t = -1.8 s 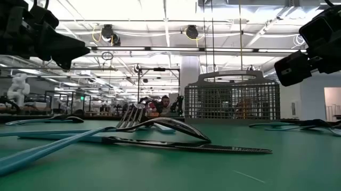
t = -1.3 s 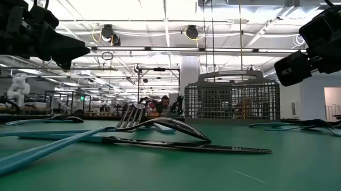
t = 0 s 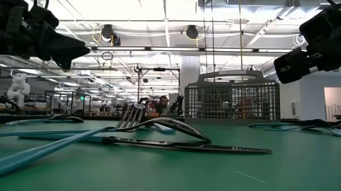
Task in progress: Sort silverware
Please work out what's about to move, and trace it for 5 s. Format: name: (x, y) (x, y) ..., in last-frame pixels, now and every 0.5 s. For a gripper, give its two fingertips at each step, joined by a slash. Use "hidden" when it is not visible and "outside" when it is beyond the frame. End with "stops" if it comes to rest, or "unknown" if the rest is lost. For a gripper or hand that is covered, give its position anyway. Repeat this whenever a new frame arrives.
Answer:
blue-handled fork: (288, 124) (288, 124) (288, 124) (288, 124) (288, 124) (288, 124) (288, 124) (288, 124) (289, 124) (290, 119) (279, 94)
robot's left gripper: (88, 51)/(84, 46) (89, 34)/(84, 26) (88, 20)/(83, 11) (82, 5)/outside (82, 2)/outside (114, 44)/(113, 38) (122, 58)/(123, 56) (121, 60)/(121, 58) stops
robot's right gripper: (314, 47)/(289, 59) (293, 31)/(274, 43) (256, 43)/(252, 53) (245, 57)/(246, 63) (255, 86)/(257, 89) (260, 89)/(262, 92) (270, 93)/(273, 96) (278, 117)/(281, 115) (285, 131)/(287, 129) (285, 130)/(286, 130) (265, 98)/(265, 98)

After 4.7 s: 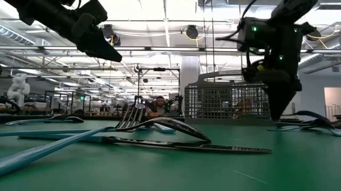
blue-handled fork: (289, 116) (272, 79) (239, 51) (223, 57) (222, 77) (219, 86) (215, 93) (213, 95) (212, 98) stops
robot's left gripper: (121, 60)/(121, 58) (121, 59)/(121, 58) (121, 59)/(121, 58) (121, 59)/(121, 58) (121, 59)/(121, 58) (121, 59)/(121, 58) (121, 59)/(121, 58) (121, 59)/(121, 58) (121, 59)/(121, 57) (119, 61)/(118, 59) (106, 65)/(105, 62)
robot's right gripper: (275, 120)/(275, 120) (260, 80)/(260, 80) (232, 51)/(232, 51) (224, 57)/(224, 57) (221, 76)/(221, 76) (221, 78)/(219, 78) (221, 79)/(216, 78) (213, 56)/(207, 53) (188, 34)/(189, 34) (167, 20)/(170, 27) (166, 20)/(170, 29)

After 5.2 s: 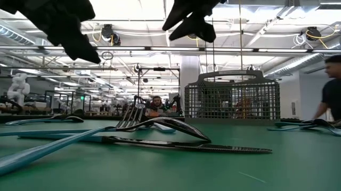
blue-handled fork: (76, 138) (76, 138) (76, 138) (76, 138) (76, 138) (76, 138) (74, 142) (87, 149) (145, 150) (167, 67) (177, 16)
robot's left gripper: (98, 61)/(95, 56) (88, 55)/(81, 49) (70, 49)/(58, 43) (61, 44)/(45, 36) (63, 41)/(48, 33) (64, 40)/(48, 33) (64, 40)/(48, 33) (64, 40)/(48, 34) (64, 40)/(47, 34) (64, 40)/(48, 35) (66, 41)/(51, 35)
robot's right gripper: (163, 30)/(168, 39) (137, 18)/(145, 32) outside/(94, 13) (72, 15)/(90, 30) (77, 70)/(99, 81) (81, 95)/(103, 103) (85, 127)/(108, 133) (104, 147)/(127, 151) (129, 156)/(131, 157) (135, 75)/(136, 75) (173, 19)/(173, 19)

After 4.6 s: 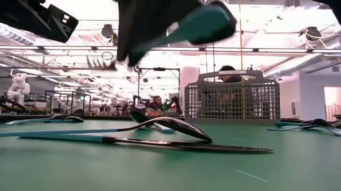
blue-handled fork: (163, 40) (180, 10) (192, 26) (203, 43) (210, 59) (211, 74) (211, 85) (212, 91) (212, 96) stops
robot's left gripper: (65, 41)/(49, 35) (70, 40)/(55, 34) (102, 46)/(96, 42) (116, 48)/(114, 45) (119, 52)/(117, 50) (122, 50)/(120, 48) (121, 52)/(119, 50) (121, 52)/(119, 50) (117, 56)/(115, 55) (105, 51)/(104, 50) (103, 58)/(103, 58)
robot's right gripper: (131, 56)/(131, 56) (183, 18)/(183, 18) (212, 25)/(212, 25) (211, 47)/(211, 47) (205, 64)/(205, 64) (208, 80)/(208, 80) (210, 84)/(211, 84) (209, 77)/(213, 77) (192, 50)/(194, 51) (176, 63)/(176, 63) (162, 95)/(159, 93)

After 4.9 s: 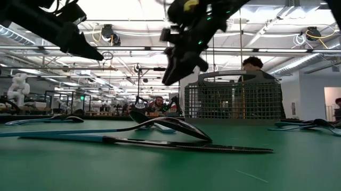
robot's right gripper: (164, 88)/(162, 86) (160, 113)/(157, 111) (156, 115)/(152, 112) (159, 123)/(155, 120) (158, 123)/(154, 120) (156, 124)/(151, 120) (155, 123)/(149, 119) (157, 124)/(153, 121) (163, 125)/(159, 123) (170, 128)/(166, 126) (168, 126)/(167, 126)

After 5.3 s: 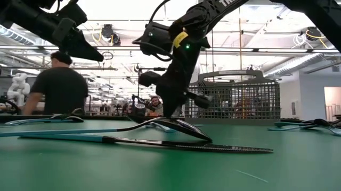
blue-handled fork: (164, 122) (161, 106) (168, 75) (195, 59) (212, 60) (218, 71) (214, 79) (213, 86) (213, 94) (213, 98) (213, 98)
blue-handled spoon: (150, 124) (142, 125) stops
robot's right gripper: (166, 118)/(166, 118) (165, 99)/(165, 99) (171, 75)/(171, 75) (200, 53)/(200, 53) (215, 56)/(215, 56) (218, 68)/(218, 68) (213, 74)/(213, 74) (212, 78)/(209, 78) (210, 77)/(205, 77) (209, 66)/(204, 64) (185, 53)/(182, 52)

